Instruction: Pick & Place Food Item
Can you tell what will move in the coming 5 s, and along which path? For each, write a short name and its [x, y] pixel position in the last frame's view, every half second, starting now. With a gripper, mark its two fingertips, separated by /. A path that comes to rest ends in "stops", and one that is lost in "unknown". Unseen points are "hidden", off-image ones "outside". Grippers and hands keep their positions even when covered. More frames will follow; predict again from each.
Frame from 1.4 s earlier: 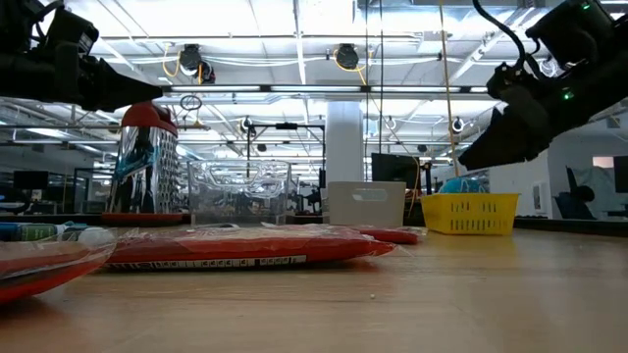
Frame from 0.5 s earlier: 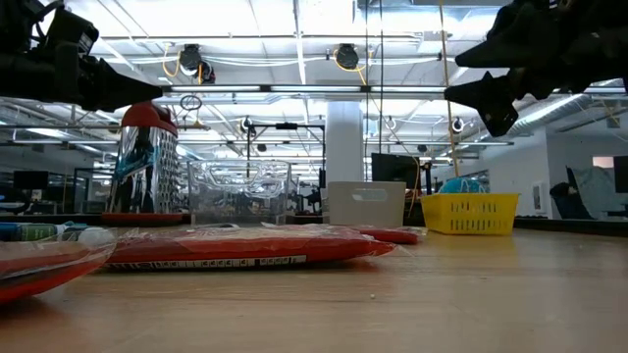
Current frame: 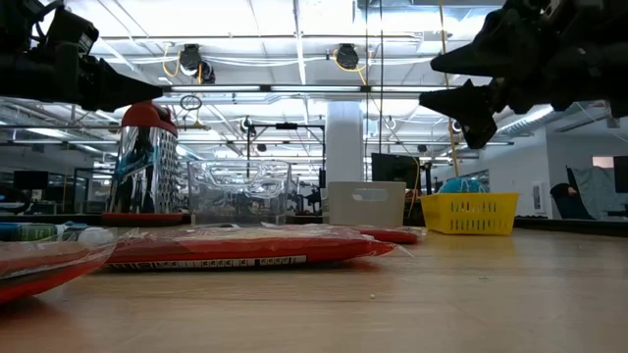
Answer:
red popcorn packet: [353, 235] [353, 235] [353, 235] [352, 235] [352, 235] [353, 235] [355, 235] [351, 212] [366, 164] [393, 126] [379, 98]
robot's right gripper: [426, 84]/[415, 113] [393, 152]/[386, 165] [434, 243]/[414, 224] [416, 268]/[398, 242] [422, 258]/[410, 239] [434, 265]/[423, 249] [432, 262]/[431, 261] [409, 202]/[409, 202] [398, 84]/[398, 84] [395, 36]/[395, 36] [382, 17]/[382, 17]

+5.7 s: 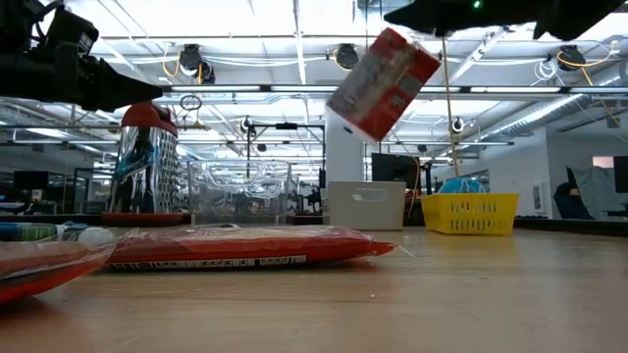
red popcorn packet: [383, 86] [377, 122] [366, 139] [354, 157] [362, 166] [368, 175] [369, 181] [370, 188] hidden hidden hidden
robot's right gripper: [387, 25]/[387, 25] [377, 69]/[377, 69] [350, 110]/[350, 110] [350, 113]/[350, 113] [361, 129]/[361, 129] [362, 140]/[362, 140] [354, 147]/[354, 147] [353, 157]/[353, 156] [342, 144]/[344, 146] [313, 57]/[309, 75] outside/[346, 8]

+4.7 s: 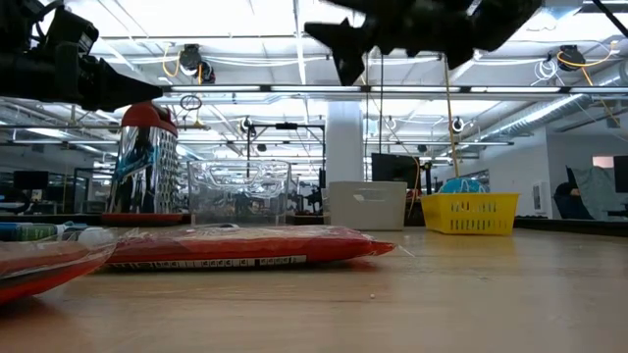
robot's left gripper: [162, 92]/[162, 92] [162, 92]/[162, 92] [162, 92]/[162, 91] [162, 92]/[162, 91] [162, 92]/[162, 92] [162, 88]/[162, 87] [164, 98]/[164, 96] [165, 85]/[164, 77] [171, 11]/outside [168, 111]/[160, 83] [152, 231]/[155, 221]
robot's right gripper: [318, 8]/[304, 37] outside outside/[455, 8] outside outside/[509, 22] [534, 10]/[507, 33] stops

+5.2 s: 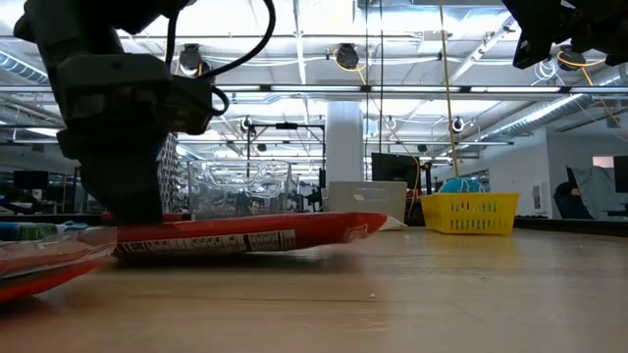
red popcorn packet: [242, 234] [235, 240] [237, 245] [238, 245] [238, 231] [238, 212] [238, 194] [220, 219] [212, 228] stops
robot's left gripper: [152, 245]/[155, 238] [171, 241]/[172, 237] [186, 193]/[192, 183] [166, 242]/[177, 236] [181, 240]/[192, 235] [191, 233]/[191, 232] [219, 121]/[220, 120] [234, 30]/[234, 30] [185, 106]/[189, 92] [177, 185]/[186, 165] [172, 212]/[181, 192]

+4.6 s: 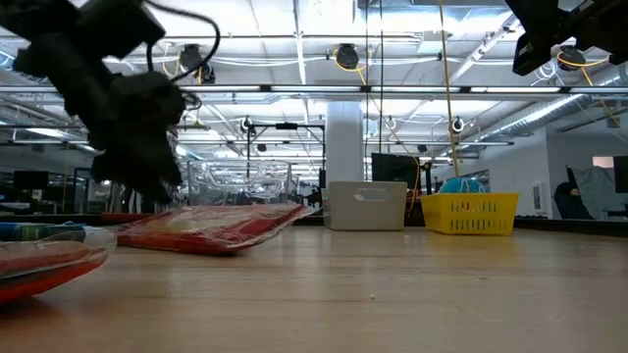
red popcorn packet: [213, 228] [214, 229] [215, 230] [217, 228] [220, 227] [243, 157] [265, 88] [286, 112] [299, 138] [303, 135] [307, 137]
robot's left gripper: [171, 200]/[181, 183] [173, 215]/[182, 195] [180, 229]/[186, 207] [187, 219]/[189, 201] [197, 198]/[197, 198] [231, 81]/[231, 81] [248, 8]/[248, 8] [276, 40]/[276, 40] [291, 47]/[291, 47] [296, 47]/[296, 47] [299, 49]/[299, 49]
robot's right gripper: [536, 3]/[508, 27] [536, 3]/[508, 27] [536, 4]/[508, 29] [536, 5]/[508, 29] [536, 2]/[508, 29] [536, 2]/[508, 29] outside/[499, 25] [437, 35]/[426, 56] [352, 26]/[343, 51] [323, 41]/[314, 68] [314, 50]/[311, 62]

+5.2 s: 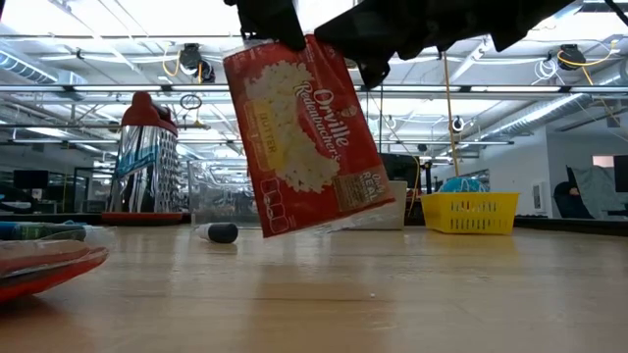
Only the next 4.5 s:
red popcorn packet: [307, 137] [326, 133] [340, 120] [347, 112] [353, 143] [354, 166] [357, 176] [360, 193] hidden hidden
robot's left gripper: [299, 49]/[299, 49] [302, 18]/[302, 14] outside [267, 18]/[267, 17] [267, 60]/[267, 60] [255, 86]/[255, 85] [256, 84]/[256, 84] [256, 85]/[256, 84] [256, 83]/[257, 81] [247, 85]/[247, 82]
robot's right gripper: [313, 55]/[312, 58] [317, 54]/[317, 54] [335, 60]/[335, 60] [357, 65]/[357, 65] [366, 96]/[366, 96] [363, 128]/[363, 128] [366, 143]/[366, 143] [367, 153]/[370, 156] [366, 80]/[366, 88] outside

